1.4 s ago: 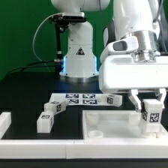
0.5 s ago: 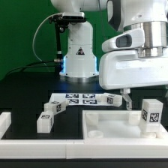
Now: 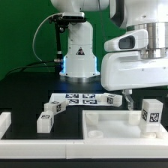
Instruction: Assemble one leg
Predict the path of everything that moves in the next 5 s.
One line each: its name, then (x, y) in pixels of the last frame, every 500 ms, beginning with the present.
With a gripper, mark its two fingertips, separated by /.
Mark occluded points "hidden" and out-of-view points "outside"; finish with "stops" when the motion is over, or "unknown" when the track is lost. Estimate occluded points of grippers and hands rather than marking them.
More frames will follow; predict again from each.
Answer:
white table leg with tags: (151, 116) (151, 116) (151, 116) (150, 117) (149, 117) (149, 117) (149, 117) (146, 117) (146, 117) (146, 117) (147, 117)
white square tabletop: (123, 125) (123, 125) (123, 125) (123, 125) (123, 125) (123, 125) (123, 125) (123, 125) (119, 125) (120, 125) (121, 125)
gripper: (136, 109)/(165, 106) (139, 109)/outside (146, 107)/(161, 107) (145, 107)/(158, 108) (145, 107)/(154, 109) (137, 108)/(166, 109) (133, 110)/(165, 108) (130, 113)/(157, 109) (140, 112)/(153, 111) (140, 111)/(154, 112) (137, 110)/(151, 112)

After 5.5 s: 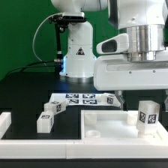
gripper: (128, 111)/(160, 111) (127, 112)/(157, 110) (128, 113)/(150, 109) (135, 114)/(161, 110) (142, 113)/(155, 112) (140, 112)/(153, 113) (140, 112)/(149, 114) (136, 111)/(156, 114) (133, 114)/(165, 114) (135, 115)/(159, 113) (143, 114)/(157, 114)

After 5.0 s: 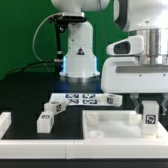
gripper: (143, 114)/(157, 114) (144, 113)/(155, 116) (145, 113)/(153, 117) (136, 114)/(166, 117) (138, 115)/outside (143, 115)/(161, 116) (147, 114)/(157, 118) (149, 114)/(156, 118) (137, 114)/(166, 118) (138, 115)/(166, 115) (145, 115)/(159, 116)

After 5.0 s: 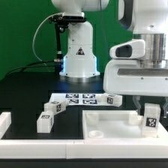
white table leg with tags: (151, 120) (150, 120) (150, 120) (150, 120) (150, 120) (150, 120) (150, 120) (146, 120) (128, 117) (130, 117) (132, 117)
white square tabletop: (123, 125) (123, 125) (123, 125) (123, 125) (123, 125) (123, 125) (123, 125) (122, 125) (106, 120) (107, 122) (108, 124)
gripper: (145, 115)/(159, 116) (147, 114)/(158, 117) (150, 114)/(155, 118) (150, 114)/(152, 118) (141, 112)/(164, 120) (133, 114)/(165, 118) (136, 116)/(164, 117) (140, 115)/(154, 118) (122, 110)/(132, 116) (116, 109)/(125, 115) (117, 96)/(138, 105)

